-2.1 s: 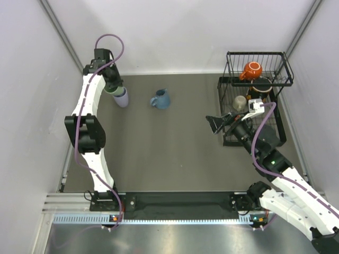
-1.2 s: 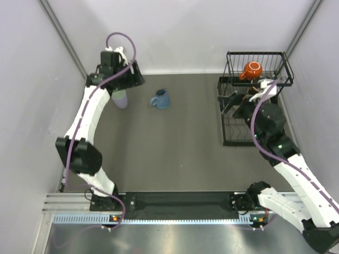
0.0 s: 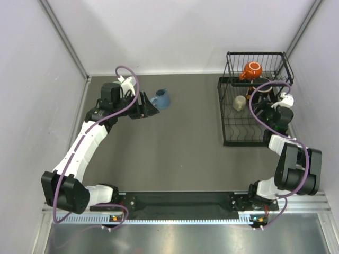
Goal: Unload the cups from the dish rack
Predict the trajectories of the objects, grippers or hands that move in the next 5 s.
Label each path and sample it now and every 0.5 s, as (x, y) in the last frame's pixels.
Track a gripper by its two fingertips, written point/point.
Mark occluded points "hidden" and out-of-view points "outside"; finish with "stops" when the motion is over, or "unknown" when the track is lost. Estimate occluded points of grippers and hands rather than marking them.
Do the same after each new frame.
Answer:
robot's right gripper: (253, 105)/(264, 109) (252, 104)/(260, 108) (238, 106)/(247, 109) (239, 102)/(246, 104) (238, 101)/(245, 105) (241, 102)/(245, 107) (242, 99)/(246, 105) (237, 101)/(241, 106) (238, 103)/(242, 107) (237, 102)/(242, 106) (238, 105)/(239, 106)

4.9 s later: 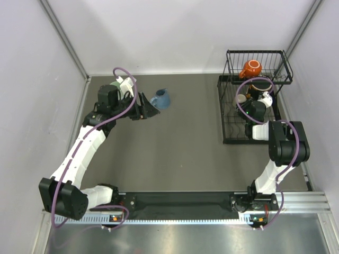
small beige cup: (240, 102) (240, 103) (238, 104) (227, 106) (208, 106) (193, 106) (179, 110) (151, 115) (137, 125) stops
robot's left gripper: (151, 113)/(160, 112) (151, 113)/(160, 112) (154, 114)/(161, 112) (164, 113)/(168, 109) (178, 113)/(179, 106) (188, 108)/(188, 103) (189, 107)/(189, 106) (155, 102)/(156, 102) (142, 125)/(143, 125) (142, 124)/(145, 124) (145, 113)/(158, 110)
robot's right gripper: (237, 105)/(240, 106) (238, 106)/(239, 107) (237, 107)/(238, 108) (230, 110)/(231, 111) (209, 108)/(209, 109) (194, 114)/(194, 114) (192, 113)/(193, 116) (199, 109)/(206, 110) (201, 111)/(212, 110) (206, 111)/(218, 111) (223, 107)/(240, 110)

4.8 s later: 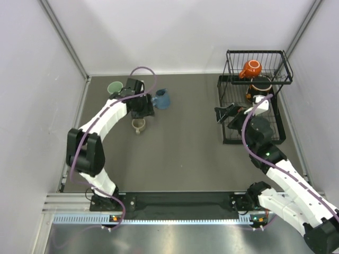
black skull-patterned mug: (260, 89) (260, 89) (260, 89) (260, 89) (260, 89) (263, 91) (260, 100) (255, 104) stops
robot's left gripper: (143, 117)/(154, 115) (154, 120)/(167, 117) (157, 122)/(168, 120) (157, 123)/(168, 120) (157, 121)/(168, 119) stops
robot's right gripper: (217, 107)/(233, 110) (252, 108)/(268, 116) (253, 109)/(266, 116) (254, 100)/(265, 105) (255, 102)/(260, 105) (258, 103)/(260, 104) (253, 112)/(255, 113) (252, 116)/(254, 117) (247, 118)/(257, 122) (246, 118)/(256, 122) (246, 118)/(252, 120)

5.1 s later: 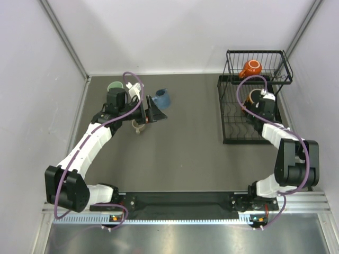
black skull-patterned mug: (255, 104) (253, 106) (246, 105) (219, 110) (189, 111) (183, 109) (183, 115) (178, 117) (172, 121) (172, 121) (175, 118)
robot's left gripper: (157, 120)/(167, 117) (159, 118)/(168, 114) (165, 115)/(170, 109) (170, 112)/(170, 105) (176, 112)/(174, 105) (176, 111)/(175, 108) (178, 111)/(178, 111) (175, 109)/(176, 108) (179, 121)/(180, 121) (180, 122)/(181, 122) (181, 118)/(185, 119)
robot's right gripper: (248, 118)/(250, 119) (247, 122)/(249, 122) (240, 121)/(242, 122) (212, 125)/(213, 125) (186, 128)/(186, 128) (179, 126)/(180, 126) (179, 128)/(186, 127) (196, 117)/(209, 115) (208, 118)/(223, 115) (215, 118)/(231, 116) (215, 118)/(232, 118)

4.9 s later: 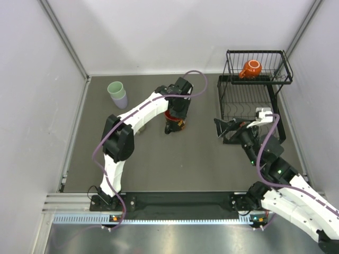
orange mug: (251, 69) (251, 69) (251, 69) (251, 69) (252, 69) (253, 68) (256, 68) stops
robot's left gripper: (180, 119)/(184, 120) (184, 110)/(192, 111) (162, 95)/(178, 96) (148, 108)/(165, 111) (146, 110)/(162, 113) stops
robot's right gripper: (215, 118)/(232, 117) (224, 109)/(242, 113) (246, 75)/(265, 83) (246, 65)/(257, 71) (240, 66)/(249, 70) (241, 66)/(247, 70) (240, 64)/(250, 68) (252, 59)/(271, 62) (257, 64)/(277, 62) (255, 70)/(272, 67) (252, 71)/(269, 68)

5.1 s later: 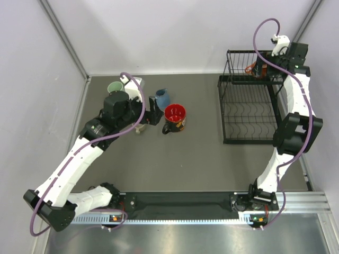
orange mug: (258, 69) (257, 68) (256, 67) (256, 65) (261, 63) (265, 58) (265, 55) (264, 53) (253, 58) (238, 63) (228, 66)
robot's left gripper: (146, 109)/(163, 112) (146, 109)/(163, 113) (146, 109)/(163, 113) (152, 106)/(168, 109) (161, 104)/(175, 105) (171, 100)/(183, 100) (181, 90)/(191, 89) (190, 78)/(197, 79) (207, 67)/(213, 69) (224, 71)/(229, 75) (226, 71)/(229, 74)
robot's right gripper: (252, 71)/(269, 68) (253, 70)/(267, 67) (253, 68)/(266, 67) (253, 64)/(266, 66) (259, 61)/(269, 65) (265, 55)/(271, 61) (267, 52)/(270, 58) (270, 48)/(269, 54) (256, 56)/(252, 60) (241, 62)/(236, 65) (231, 65)/(227, 68)

